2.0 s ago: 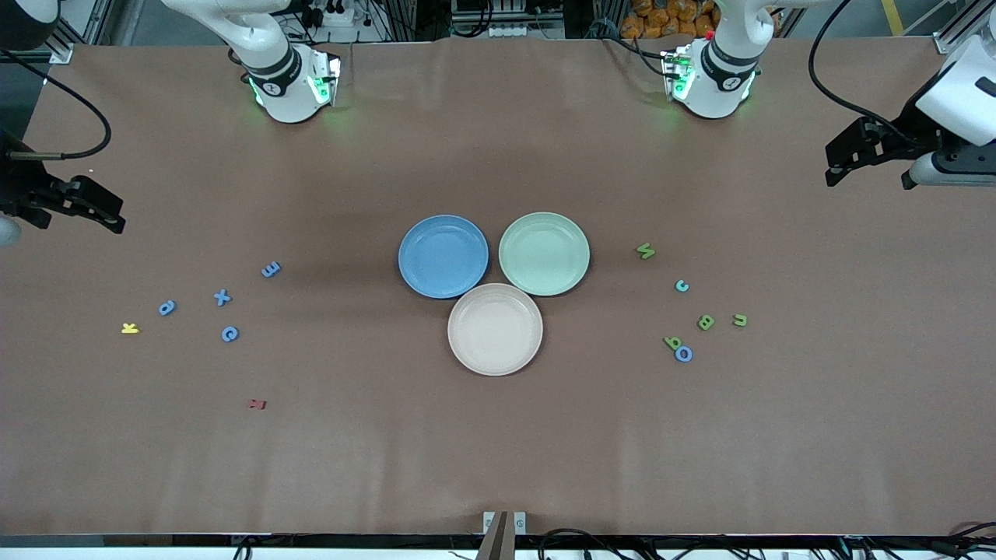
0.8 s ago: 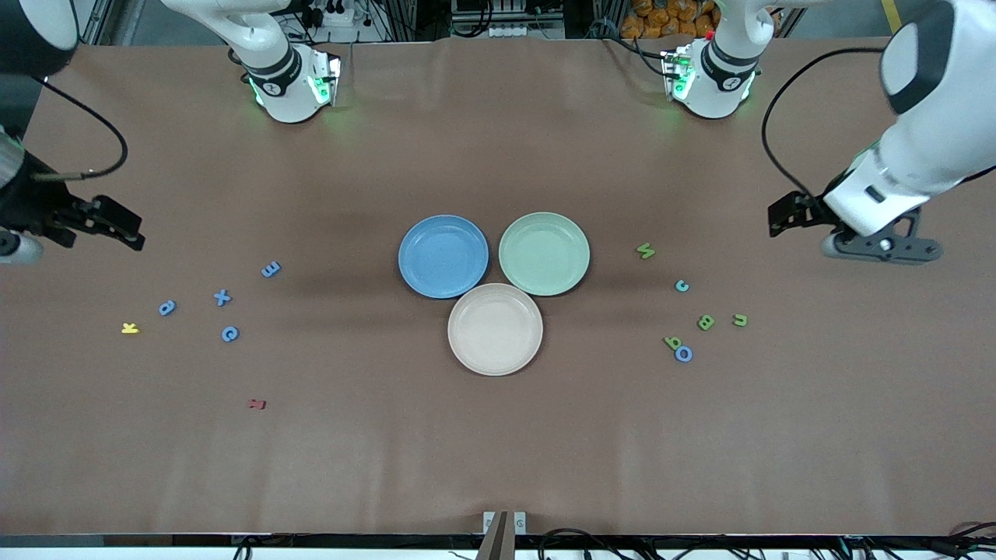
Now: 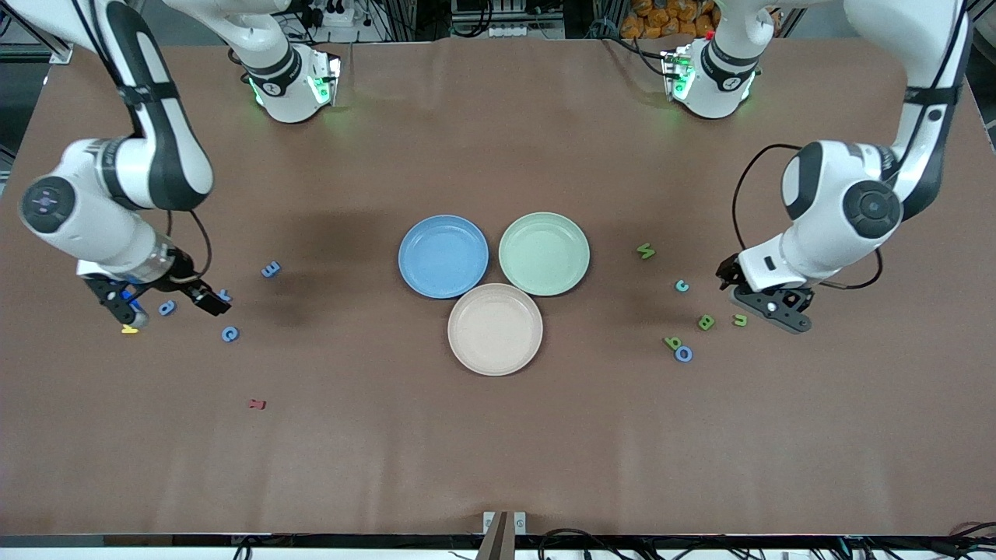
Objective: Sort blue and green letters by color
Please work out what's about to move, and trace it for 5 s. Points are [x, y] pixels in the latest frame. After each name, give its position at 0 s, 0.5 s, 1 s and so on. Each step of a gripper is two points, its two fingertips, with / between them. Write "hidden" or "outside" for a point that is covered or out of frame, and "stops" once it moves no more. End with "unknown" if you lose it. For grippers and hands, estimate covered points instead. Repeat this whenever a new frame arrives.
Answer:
blue letter E: [271, 269] [271, 269] [271, 269] [271, 269] [271, 269] [272, 271] [266, 276] hidden hidden hidden [453, 282]
green letter B: [705, 322] [705, 322] [705, 322] [705, 322] hidden hidden hidden hidden hidden hidden [542, 249]
robot's left gripper: [725, 288]/[767, 309] [710, 300]/[742, 320] [704, 308]/[731, 329] [702, 309]/[724, 326] [700, 315]/[719, 331] [704, 322]/[714, 330] [660, 317]/[671, 324] [603, 283]/[615, 288] [539, 240]/[553, 241] [538, 254]/[577, 252] [598, 308]/[636, 293]
robot's right gripper: [198, 280]/[225, 308] [234, 267]/[255, 297] [247, 261]/[268, 288] [256, 256]/[277, 283] [268, 267]/[280, 282] [270, 270]/[278, 280] [259, 275]/[267, 284] [297, 286]/[308, 293] [377, 280]/[390, 286] [421, 268]/[433, 275] [418, 264]/[447, 286]

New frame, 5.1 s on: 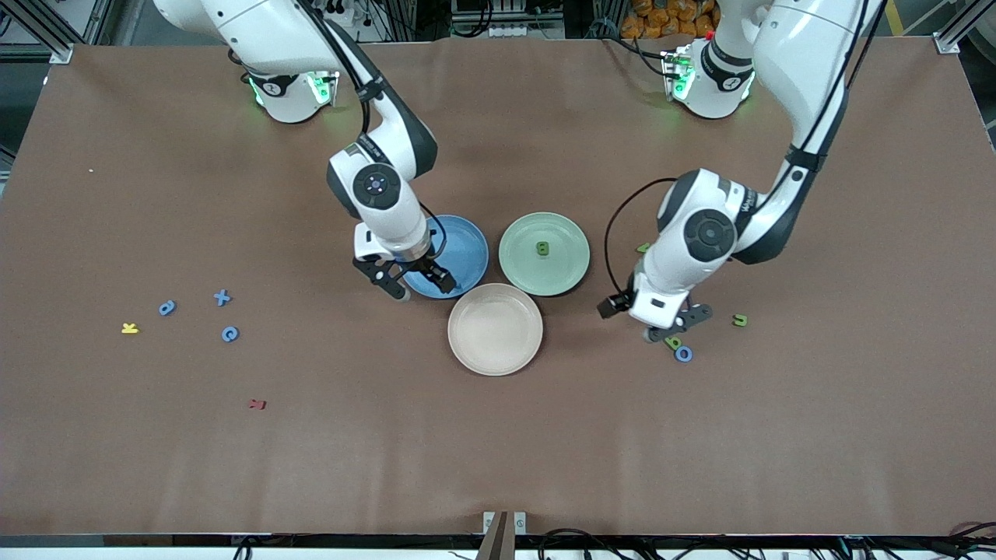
robot's left gripper: [608, 314]/[645, 298] [631, 337]/[664, 315] [643, 346]/[677, 325] [651, 348]/[686, 327] [652, 347]/[686, 327] [655, 350]/[687, 330] [662, 353]/[688, 336] [661, 352]/[686, 336] [663, 351]/[677, 342] [663, 350]/[673, 344] [612, 335]/[622, 330]
robot's right gripper: [412, 266]/[442, 289] [310, 292]/[344, 315] [204, 297]/[232, 325] [192, 291]/[214, 320] [204, 281]/[226, 308] [210, 285]/[230, 310] [217, 295]/[225, 305] [222, 291]/[235, 297] [297, 295]/[312, 297] [370, 286]/[385, 285] [416, 265]/[432, 264]

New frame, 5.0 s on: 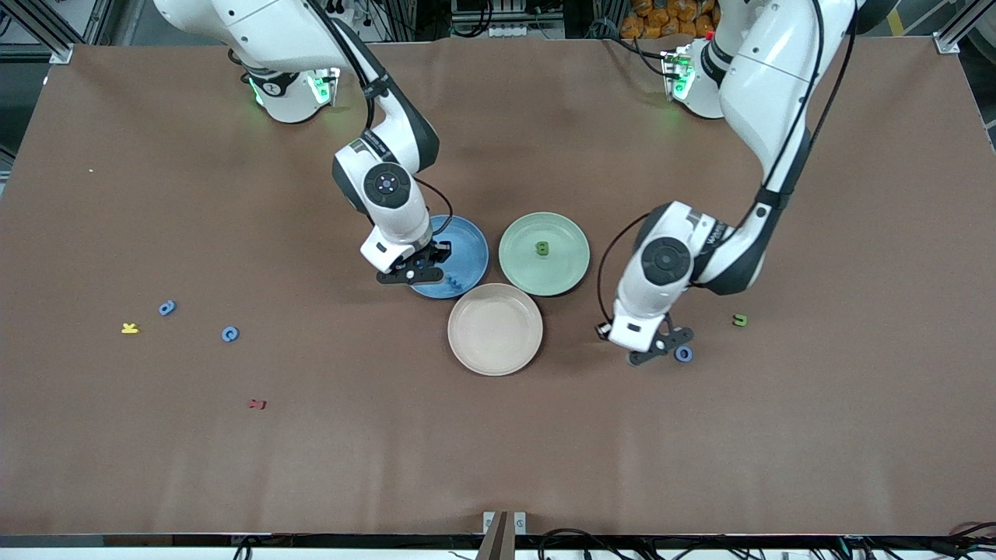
robot's left gripper: [613, 335]/[624, 330] [548, 295]/[559, 290] [520, 259]/[541, 247] [591, 281]/[637, 273] [712, 304]/[760, 306] [725, 301]/[768, 303] [730, 305]/[770, 309] [737, 318]/[776, 322] [734, 323]/[771, 328] [732, 323]/[764, 328] [737, 325]/[756, 328]
robot's right gripper: [416, 265]/[431, 265] [374, 267]/[414, 273] [278, 301]/[320, 304] [191, 317]/[233, 314] [197, 335]/[238, 334] [202, 339]/[242, 338] [209, 335]/[246, 334] [223, 338]/[238, 337] [232, 335]/[247, 335] [338, 313]/[353, 315] [420, 270]/[435, 271]

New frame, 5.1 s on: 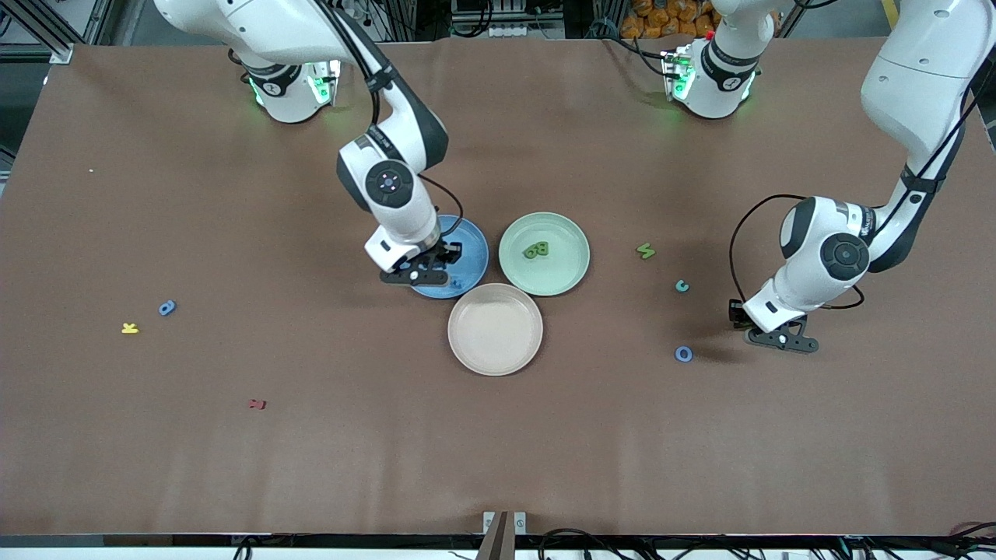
robot's left gripper: [737, 325]/[755, 328] [738, 328]/[748, 330] [697, 333]/[709, 335] [622, 308]/[633, 310] [554, 270]/[566, 271] [528, 248]/[539, 249] [556, 236]/[569, 234] [574, 256]/[615, 251] [636, 261]/[679, 255] [639, 258]/[673, 248] [623, 252]/[653, 239]
robot's right gripper: [427, 265]/[442, 265] [416, 260]/[451, 265] [327, 298]/[368, 302] [226, 314]/[266, 323] [159, 305]/[191, 329] [150, 297]/[171, 326] [143, 286]/[164, 315] [156, 290]/[176, 318] [160, 297]/[173, 312] [165, 305]/[172, 312] [205, 318]/[215, 322]

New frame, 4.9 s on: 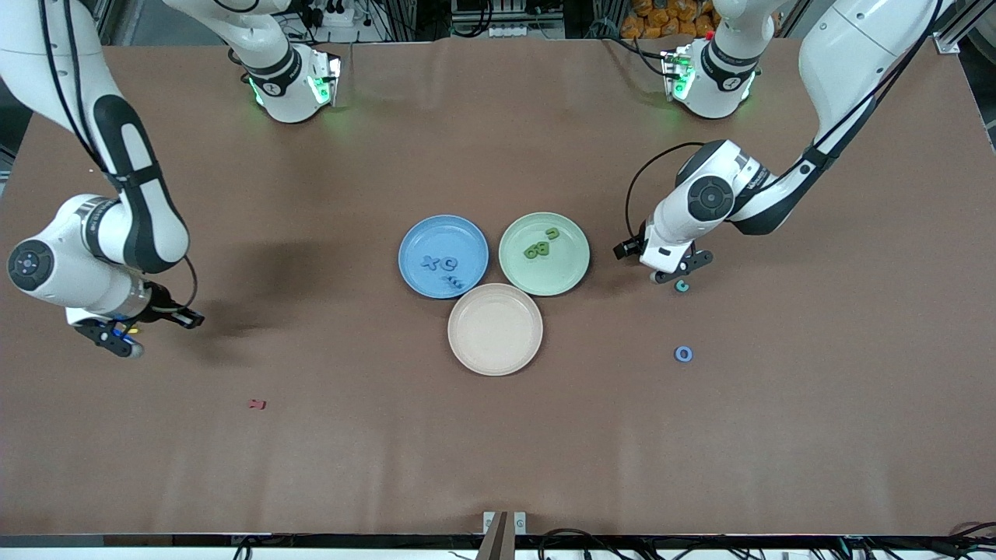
robot's left gripper: [623, 254]/[654, 240] [630, 256]/[658, 242] [635, 258]/[657, 247] [636, 257]/[649, 251] [625, 270]/[639, 264] [571, 251]/[586, 248] [537, 242]/[560, 237] [536, 273]/[581, 268] [601, 316]/[652, 311] [670, 327]/[725, 322] [754, 288]/[813, 286]
robot's right gripper: [192, 315]/[202, 320] [309, 313]/[320, 313] [394, 279]/[405, 278] [430, 251]/[450, 249] [371, 280]/[411, 281] [260, 321]/[300, 327] [196, 311]/[240, 320] [111, 274]/[168, 285] [42, 222]/[108, 234] outside/[67, 178] [44, 210]/[105, 217]

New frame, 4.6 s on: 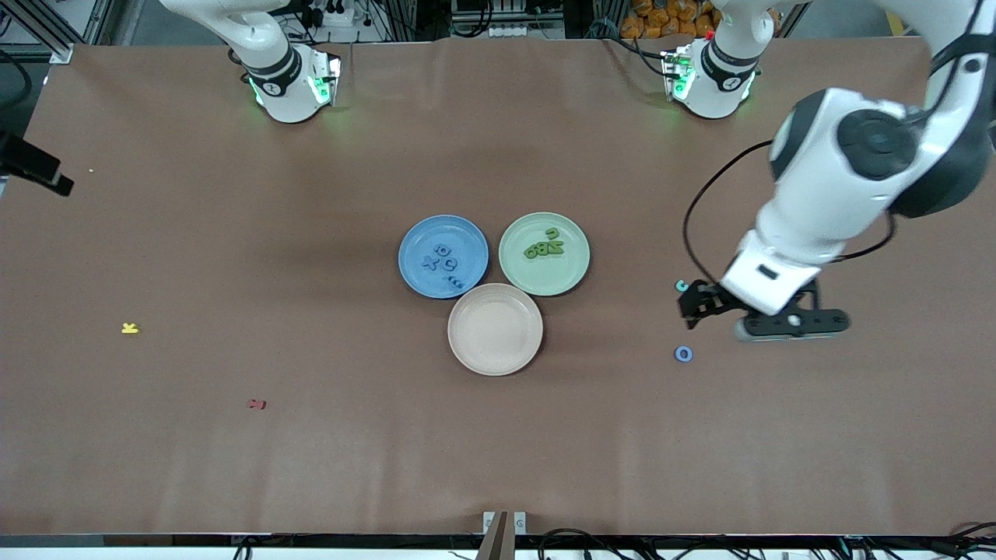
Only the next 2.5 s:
robot's left gripper: [692, 324]/[748, 321] [766, 278]/[826, 275] [800, 238]/[863, 233] [808, 228]/[871, 222] [828, 216]/[892, 209] [830, 211]/[897, 208]
robot's right gripper: [4, 183]/[71, 191] [46, 211]/[106, 218] stops

